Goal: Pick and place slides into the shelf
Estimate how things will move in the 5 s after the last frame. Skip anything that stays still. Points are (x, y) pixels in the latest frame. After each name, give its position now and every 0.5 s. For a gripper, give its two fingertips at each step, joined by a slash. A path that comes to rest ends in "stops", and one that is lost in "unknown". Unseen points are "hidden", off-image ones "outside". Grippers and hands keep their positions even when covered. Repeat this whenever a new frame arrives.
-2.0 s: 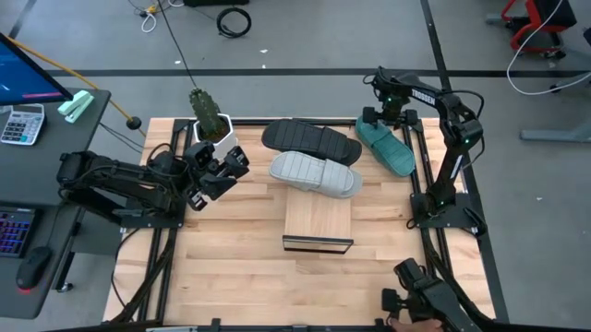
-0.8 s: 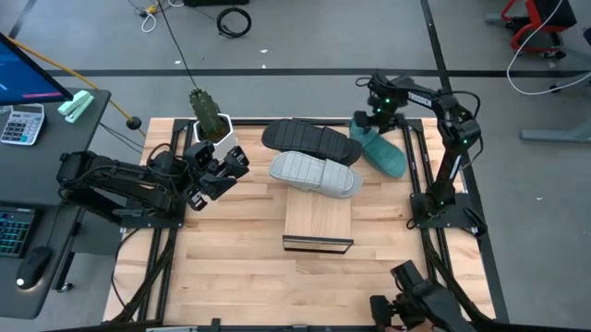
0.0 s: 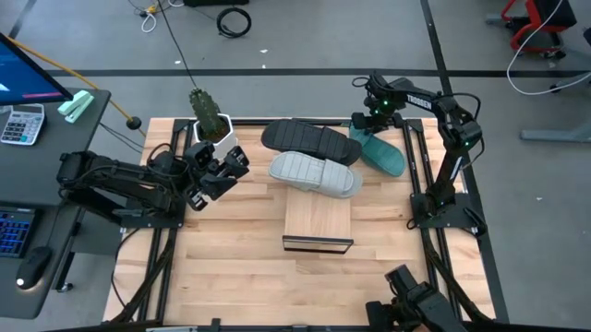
teal slide sandal: (377, 148) (377, 148) (377, 148) (377, 148) (377, 148) (377, 148) (377, 148) (377, 148) (380, 145) (382, 137) (387, 128)
robot's right gripper: (363, 136)/(368, 136) (366, 133)/(369, 133) (368, 132)/(368, 132) (371, 132)/(373, 132) (367, 138)/(379, 140) (366, 140)/(373, 144) (362, 136)/(368, 141) (361, 136)/(367, 140) (364, 135)/(365, 135) (371, 126)/(372, 126) (379, 115)/(379, 116)

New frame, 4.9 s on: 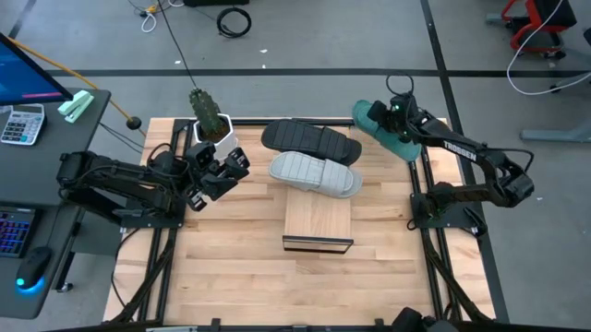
teal slide sandal: (387, 130) (389, 120) (382, 102) (376, 120) (369, 138) (363, 160) (358, 185) (352, 210) (337, 208) (321, 207) (318, 205)
robot's left gripper: (247, 172)/(236, 181) (247, 172)/(236, 181) (247, 172)/(236, 181) (246, 172)/(236, 181) (246, 172)/(236, 181) (246, 172)/(235, 181) (246, 172)/(236, 181) (246, 172)/(236, 181) (246, 172)/(235, 181) (240, 174)/(229, 185) (231, 173)/(226, 180)
robot's right gripper: (377, 117)/(378, 118) (384, 107)/(384, 107) (380, 92)/(380, 92) (380, 85)/(380, 85) (368, 122)/(368, 122) (364, 151)/(364, 152) (357, 182)/(357, 182) (344, 205)/(344, 205) (325, 202)/(325, 202) (314, 201)/(314, 201) (308, 198)/(309, 198)

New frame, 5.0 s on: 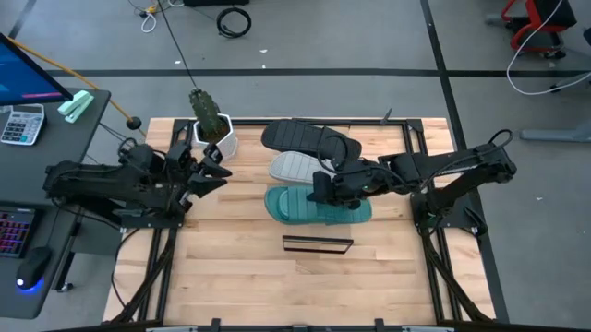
teal slide sandal: (318, 205) (316, 200) (317, 204) (319, 208) (318, 213) (316, 218) stops
robot's right gripper: (308, 198)/(309, 198) (306, 193)/(307, 194) (303, 196)/(303, 197) (307, 201)/(307, 201) (304, 206)/(305, 206) (304, 210)/(305, 210) (305, 208)/(306, 209) (303, 207)/(307, 209) (300, 210)/(306, 213) (299, 209)/(305, 212) (306, 209)/(312, 211)

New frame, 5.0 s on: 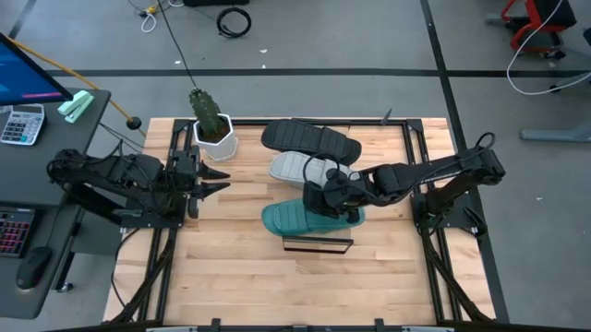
robot's left gripper: (230, 177)/(230, 184) (230, 176)/(230, 184) (230, 177)/(230, 184) (230, 177)/(230, 184) (230, 177)/(230, 184) (230, 177)/(230, 184) (230, 180)/(230, 187) (237, 187)/(236, 193) (232, 179)/(232, 185) stops
robot's right gripper: (306, 209)/(312, 211) (312, 211)/(317, 213) (332, 208)/(338, 210) (353, 209)/(359, 211) (368, 206)/(375, 208) (381, 204)/(387, 205) (390, 206)/(395, 207) (394, 215)/(397, 216) (382, 221)/(382, 221) (381, 218)/(382, 218) (378, 209)/(378, 209)

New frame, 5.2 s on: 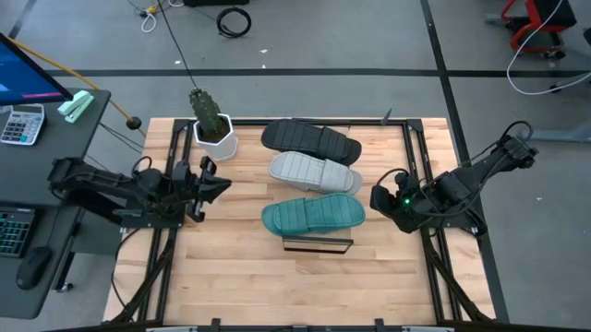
robot's left gripper: (230, 183)/(229, 185) (223, 175)/(223, 176) (214, 170)/(214, 170) (204, 164)/(204, 164) (196, 162)/(196, 162) (201, 165)/(201, 166) (211, 171)/(211, 172) (217, 174)/(217, 176) (218, 172)/(218, 173) stops
robot's right gripper: (377, 208)/(377, 208) (375, 210)/(376, 210) (375, 210)/(376, 210) (375, 211)/(376, 211) (375, 211)/(375, 211) (374, 211)/(374, 211) (374, 209)/(374, 209) (361, 201)/(361, 201) (345, 200)/(345, 200) (358, 183)/(358, 183) (371, 174)/(371, 174)

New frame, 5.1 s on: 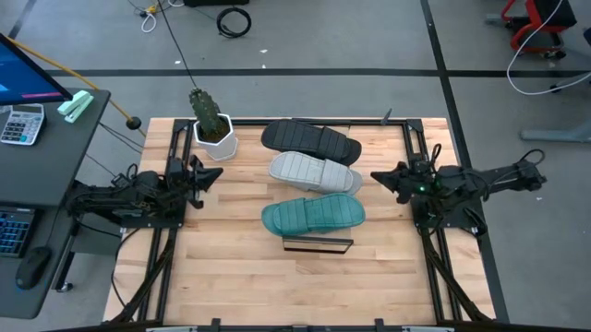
robot's right gripper: (371, 174)/(371, 174) (371, 172)/(371, 172) (372, 175)/(372, 175) (372, 183)/(372, 183) (373, 185)/(373, 185) (375, 184)/(375, 184) (374, 189)/(374, 189) (366, 198)/(366, 198) stops

